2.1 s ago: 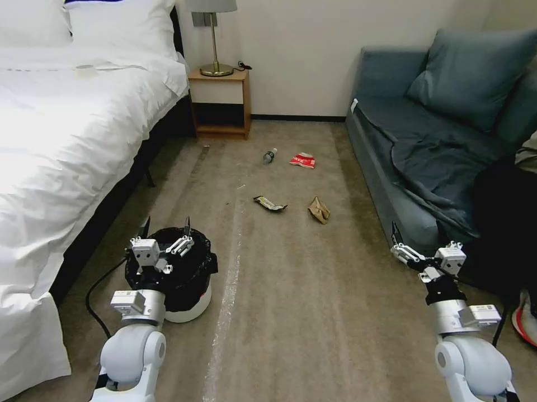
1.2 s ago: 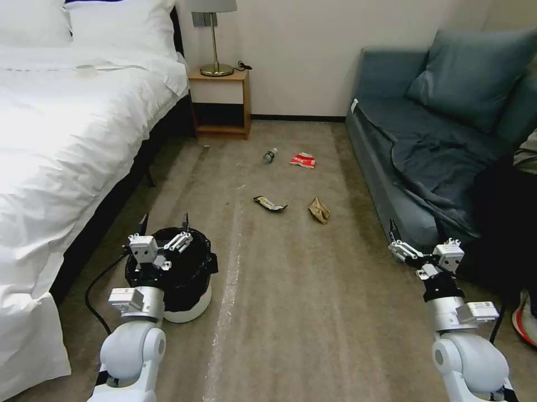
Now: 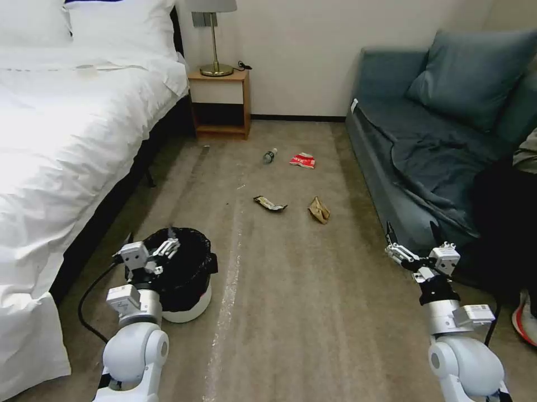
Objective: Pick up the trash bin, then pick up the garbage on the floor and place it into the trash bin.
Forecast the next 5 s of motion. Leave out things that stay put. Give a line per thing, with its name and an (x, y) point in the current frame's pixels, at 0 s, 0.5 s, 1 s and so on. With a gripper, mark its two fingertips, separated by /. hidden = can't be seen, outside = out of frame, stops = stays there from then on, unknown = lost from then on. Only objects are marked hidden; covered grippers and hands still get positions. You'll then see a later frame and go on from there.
white trash bin with black liner: (171, 274) (171, 274) (171, 274) (171, 274) (173, 274) (174, 274) (174, 274) (170, 277) (173, 268) (179, 268) (180, 268)
robot's left gripper: (131, 238)/(170, 228) (106, 267)/(143, 248) (105, 288)/(137, 265) (121, 287)/(148, 264) (130, 286)/(146, 272) (140, 283)/(142, 281) (139, 283)/(141, 282) (130, 273)/(132, 272) (129, 260)/(131, 259) (137, 258)/(139, 258) (136, 258)/(138, 258)
robot's right gripper: (431, 223)/(389, 225) (433, 226)/(390, 227) (436, 227)/(392, 228) (434, 228)/(391, 229) (433, 230)/(390, 232) (433, 229)/(390, 231) (434, 229)/(390, 231) (434, 230)/(391, 231) (440, 230)/(396, 229) stops

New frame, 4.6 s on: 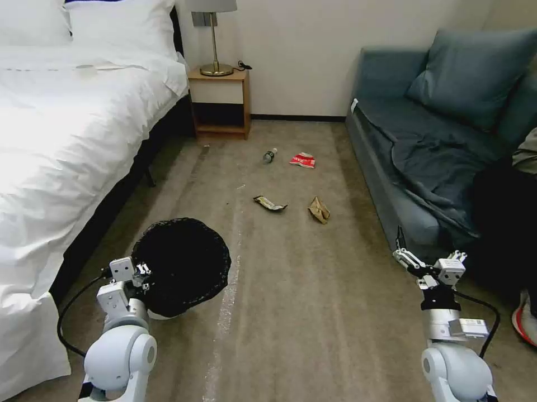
white trash bin with black liner: (180, 268) (180, 268) (180, 268) (180, 268) (180, 267) (180, 266) (180, 265) (181, 264) (182, 263) (182, 263) (192, 257)
crumpled brown paper bag: (319, 210) (320, 212) (320, 215) (322, 223) (324, 233) (328, 248) (333, 263) (338, 283) (344, 307) (347, 318) (347, 318)
yellow snack wrapper: (269, 204) (270, 206) (270, 208) (270, 216) (270, 226) (271, 239) (272, 254) (272, 272) (274, 294) (274, 305) (274, 305)
robot's left gripper: (136, 258)/(138, 258) (136, 258)/(138, 258) (136, 259)/(138, 259) (138, 258)/(140, 258) (137, 258)/(139, 257) (139, 257)/(141, 257) (138, 256)/(140, 255) (138, 255)/(140, 254) (138, 255)/(140, 254) (138, 255)/(140, 254) (150, 247)/(152, 247)
robot's right gripper: (446, 230)/(401, 229) (442, 230)/(397, 231) (441, 231)/(396, 234) (440, 232)/(396, 234) (440, 233)/(396, 235) (441, 233)/(396, 236) (443, 233)/(398, 236) (442, 233)/(397, 236) (439, 234)/(395, 237) (431, 231)/(386, 236) (392, 248)/(358, 251)

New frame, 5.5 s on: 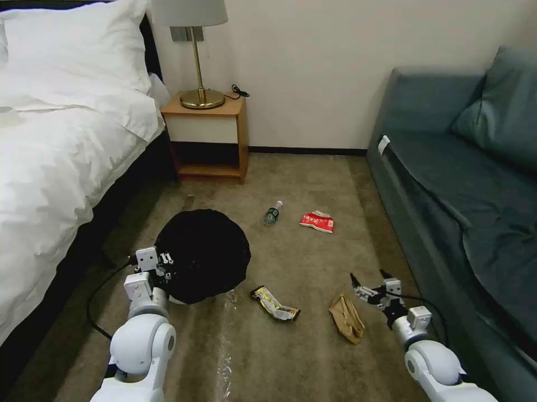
white trash bin with black liner: (201, 256) (201, 255) (198, 254) (195, 254) (193, 253) (192, 254) (195, 256) (202, 259) (208, 260) (216, 258) (215, 258)
crumpled brown paper bag: (347, 318) (347, 318) (346, 318) (346, 318) (345, 317) (347, 315) (338, 293) (294, 250) (219, 218) (197, 228) (202, 243)
robot's left gripper: (160, 247)/(162, 246) (160, 245)/(162, 244) (155, 244)/(157, 244) (150, 244)/(152, 243) (150, 244)/(152, 243) (150, 244)/(152, 243) (155, 248)/(157, 247) (164, 250)/(165, 249) (170, 250)/(172, 250) (177, 249)/(178, 248) (175, 249)/(176, 249)
robot's right gripper: (381, 271)/(352, 275) (362, 286)/(336, 292) (358, 296)/(333, 301) (356, 304)/(337, 308) (348, 305)/(342, 306) (349, 305)/(348, 305) (343, 284)/(343, 284) (297, 234)/(297, 234) (216, 198)/(216, 198) (199, 218)/(199, 219) (210, 220)/(196, 227)

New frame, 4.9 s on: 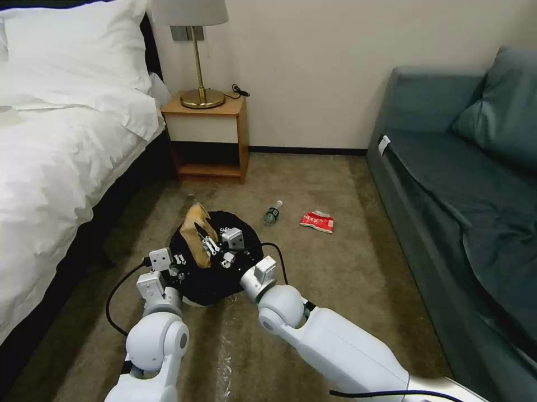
white trash bin with black liner: (216, 258) (211, 259) (204, 256) (204, 254) (209, 255) stops
crumpled brown paper bag: (199, 234) (213, 278) (207, 274) (207, 273) (211, 275) stops
yellow snack wrapper: hidden (274, 305) (274, 305) (274, 305) (274, 305) (274, 305) (273, 304) (272, 303) (275, 297) (283, 264) (266, 229)
robot's left gripper: (175, 249)/(177, 248) (171, 249)/(173, 249) (160, 247)/(162, 246) (163, 244)/(165, 244) (168, 248)/(169, 247) (168, 249)/(169, 249) (168, 248)/(170, 247) (167, 247)/(168, 247) (167, 247)/(169, 246) (167, 247)/(169, 246) (172, 245)/(174, 245)
robot's right gripper: (207, 221)/(197, 226) (231, 203)/(202, 215) (285, 214)/(257, 225) (283, 262)/(262, 280) (281, 289)/(264, 311) (280, 293)/(263, 314) (283, 300)/(266, 321) (280, 304)/(272, 314) (276, 304)/(276, 304) (283, 281)/(283, 281) (279, 211)/(278, 211)

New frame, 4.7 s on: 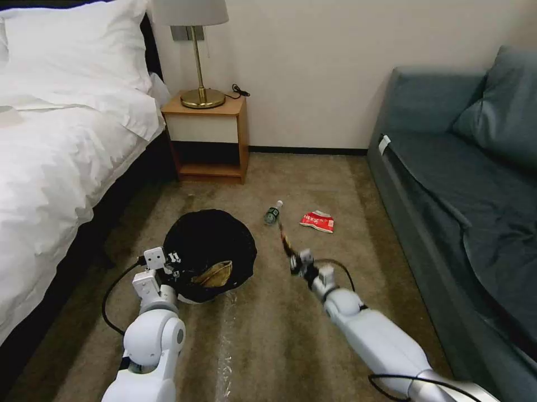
white trash bin with black liner: (210, 256) (212, 255) (214, 253) (217, 252) (217, 252) (217, 249) (211, 245) (204, 246) stops
yellow snack wrapper: (287, 245) (252, 219) (223, 202) (211, 220) (202, 258) (197, 264) (192, 260) (185, 261) stops
robot's left gripper: (170, 247)/(171, 247) (173, 245)/(175, 244) (173, 246)/(175, 245) (177, 243)/(178, 243) (177, 243)/(179, 243) (176, 245)/(178, 244) (172, 235)/(173, 234) (164, 238)/(166, 238) stops
robot's right gripper: (286, 244)/(286, 244) (260, 201)/(260, 202) (220, 209)/(220, 209) (213, 230)/(213, 230) (218, 233)/(208, 239) (237, 215)/(211, 230) (374, 207)/(340, 210) (394, 219)/(358, 218) (395, 223)/(359, 222) (392, 229)/(356, 227) (391, 229)/(356, 228)

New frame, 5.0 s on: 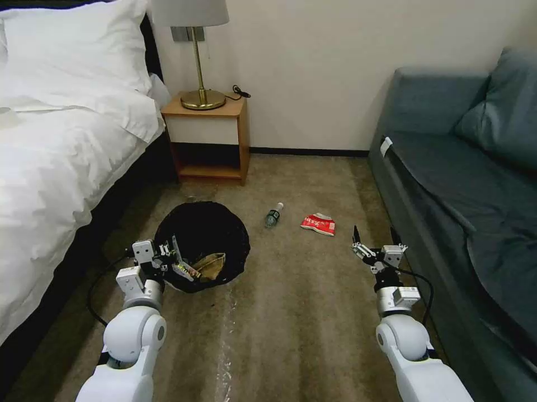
robot's right gripper: (391, 229)/(356, 228) (391, 232)/(356, 231) (391, 233)/(356, 232) (391, 233)/(356, 232) (396, 229)/(360, 228) (396, 230)/(361, 229) (397, 228)/(361, 227) (395, 228)/(360, 227) (394, 230)/(359, 230) (391, 225)/(355, 228) (362, 220)/(337, 237)

